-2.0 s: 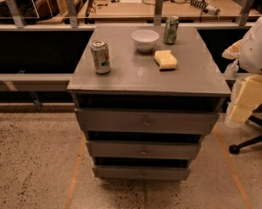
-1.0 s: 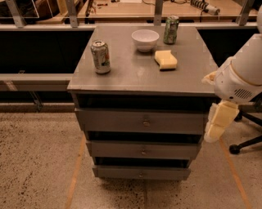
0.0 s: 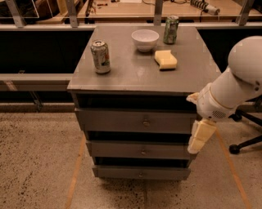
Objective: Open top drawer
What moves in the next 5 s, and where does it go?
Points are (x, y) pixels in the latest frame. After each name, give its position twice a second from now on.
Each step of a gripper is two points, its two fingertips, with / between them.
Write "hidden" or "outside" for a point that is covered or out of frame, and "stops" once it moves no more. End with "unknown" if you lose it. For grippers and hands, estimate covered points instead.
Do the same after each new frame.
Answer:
grey top drawer: (147, 115) (147, 115) (147, 115) (147, 115) (147, 115) (147, 117) (147, 120) stops
robot gripper with yellow fingers: (187, 99)/(192, 152) (179, 104)/(183, 153) (171, 105)/(176, 151) (168, 107)/(173, 145) (167, 109)/(170, 135) (166, 113)/(168, 128) (166, 122)/(168, 130) (166, 122)/(168, 130) (166, 123)/(169, 136) (168, 121)/(170, 145) (172, 116)/(174, 151)

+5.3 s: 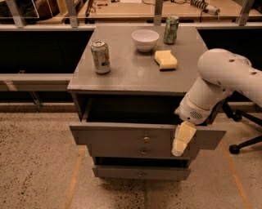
grey top drawer: (147, 122) (147, 122) (147, 122) (147, 122) (147, 122) (147, 122) (147, 122) (147, 125) (147, 127) (148, 132) (148, 140)
robot gripper with yellow fingers: (175, 112)/(176, 154) (175, 112)/(174, 139) (173, 116)/(173, 125) (170, 115)/(171, 120) (167, 115)/(167, 118) (164, 118)/(164, 121) (161, 121)/(162, 124) (159, 126)/(161, 129) (158, 129)/(159, 132) (158, 137)/(159, 141) (160, 151)/(160, 154)

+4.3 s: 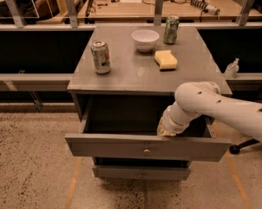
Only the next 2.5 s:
grey top drawer: (148, 129) (148, 137) (148, 142) (149, 145) stops
robot gripper with yellow fingers: (157, 133)/(159, 136) (159, 146)/(160, 150) (161, 156)/(161, 159) (166, 155)/(167, 158) (179, 138)/(181, 141) (187, 127)/(190, 130)

